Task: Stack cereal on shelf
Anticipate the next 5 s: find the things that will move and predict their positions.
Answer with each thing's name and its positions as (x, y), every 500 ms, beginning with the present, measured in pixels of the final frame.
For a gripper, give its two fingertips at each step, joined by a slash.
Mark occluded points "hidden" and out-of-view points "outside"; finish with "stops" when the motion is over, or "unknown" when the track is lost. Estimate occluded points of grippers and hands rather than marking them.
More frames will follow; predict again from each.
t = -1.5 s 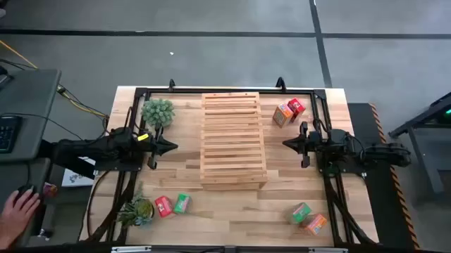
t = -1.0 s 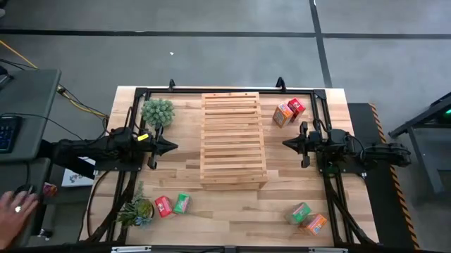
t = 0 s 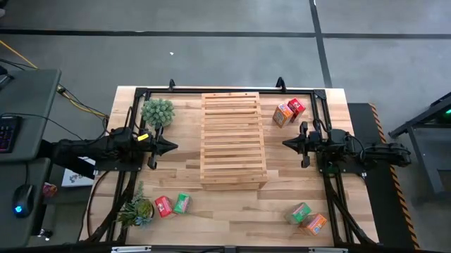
robot's right gripper: (283, 143)/(283, 143) (283, 143)/(283, 143) (283, 143)/(283, 143) (283, 143)/(283, 143) (283, 143)/(283, 143) (283, 143)/(283, 143) (283, 143)/(283, 143) (283, 143)/(283, 143) (302, 125)/(302, 125) (295, 100)/(296, 98) (282, 109)/(295, 104)

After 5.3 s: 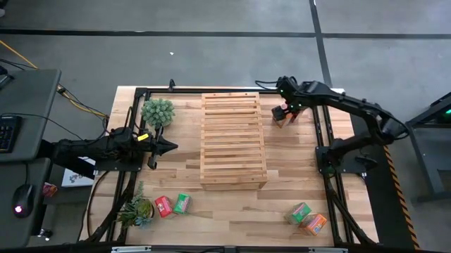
orange cereal box: (283, 115) (283, 115) (284, 118) (269, 99) (258, 91) (255, 98) (255, 99) (255, 101) stops
robot's right gripper: (279, 115)/(292, 109) (278, 116)/(289, 111) (285, 117)/(290, 115) (280, 99)/(284, 97) (259, 96)/(263, 94) (255, 96)/(260, 95) (251, 98)/(260, 96) (247, 101)/(259, 99) (248, 105)/(260, 103) (252, 115)/(262, 110) (290, 171)/(296, 162)

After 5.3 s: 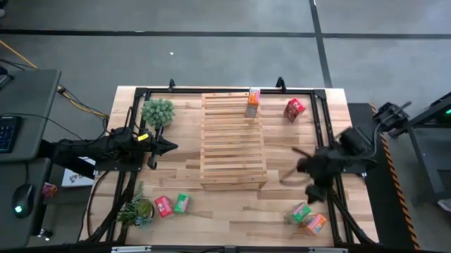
orange cereal box: (314, 224) hidden hidden hidden hidden (285, 231) (239, 122) (237, 114) (240, 109) stops
robot's right gripper: (309, 204)/(313, 195) (329, 229)/(322, 214) (325, 235)/(315, 222) (320, 233)/(310, 222) (322, 233)/(316, 227) (298, 228)/(294, 221) (248, 128)/(251, 123) (242, 114)/(246, 110) (242, 110)/(247, 108) stops

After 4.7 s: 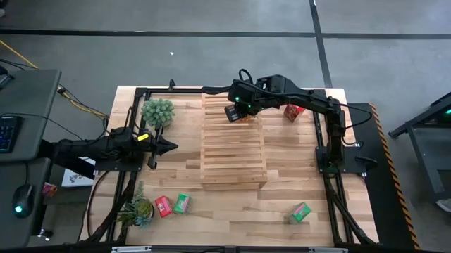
orange cereal box: (240, 110) (239, 107) (236, 104) (235, 103) stops
robot's left gripper: (178, 147)/(178, 147) (178, 147)/(178, 147) (178, 147)/(178, 147) (178, 147)/(178, 147) (178, 147)/(178, 147) (174, 138)/(174, 138) (195, 118)/(195, 118) (227, 104)/(227, 104) stops
robot's right gripper: (240, 110)/(245, 108) (241, 108)/(245, 106) (236, 104)/(245, 101) (235, 90)/(246, 87) (252, 101)/(258, 96) (272, 125)/(273, 125) (268, 119)/(268, 119) (266, 103)/(266, 103) (260, 100)/(260, 100) (252, 101)/(252, 101) (251, 104)/(251, 104)

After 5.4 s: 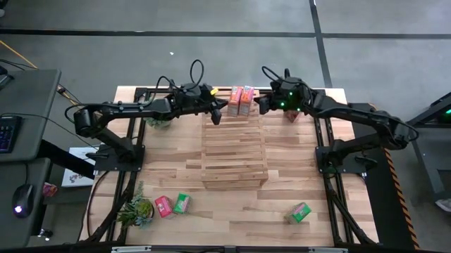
red cereal box: (295, 110) (295, 110) (295, 110) (295, 110) (295, 110) (295, 110) (295, 110) (302, 113) (285, 126) (259, 125) (249, 123)
robot's left gripper: (228, 102)/(228, 102) (227, 100)/(227, 100) (227, 97)/(227, 97) (224, 93)/(224, 93) (194, 80)/(194, 80) stops
robot's right gripper: (254, 99)/(254, 99) (251, 102)/(251, 102) (248, 99)/(248, 99) (256, 100)/(256, 100) (288, 97)/(291, 96) (288, 105)/(302, 99) (288, 111)/(300, 105) (299, 113)/(303, 111) (293, 126)/(295, 125) (259, 126)/(263, 123) (252, 123)/(258, 120)

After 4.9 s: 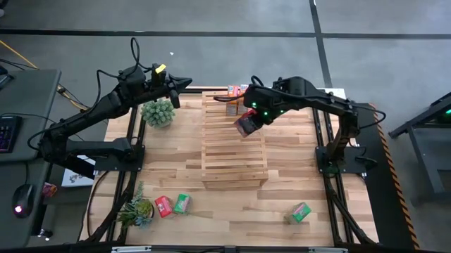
robot's right gripper: (251, 124)/(256, 121) (253, 124)/(258, 122) (252, 121)/(259, 118) (248, 120)/(259, 114) (251, 105)/(261, 98) (280, 108)/(280, 107) (262, 117)/(262, 117) (259, 125)/(259, 125) (260, 123)/(260, 123) (259, 125)/(259, 125) (254, 128)/(254, 128)

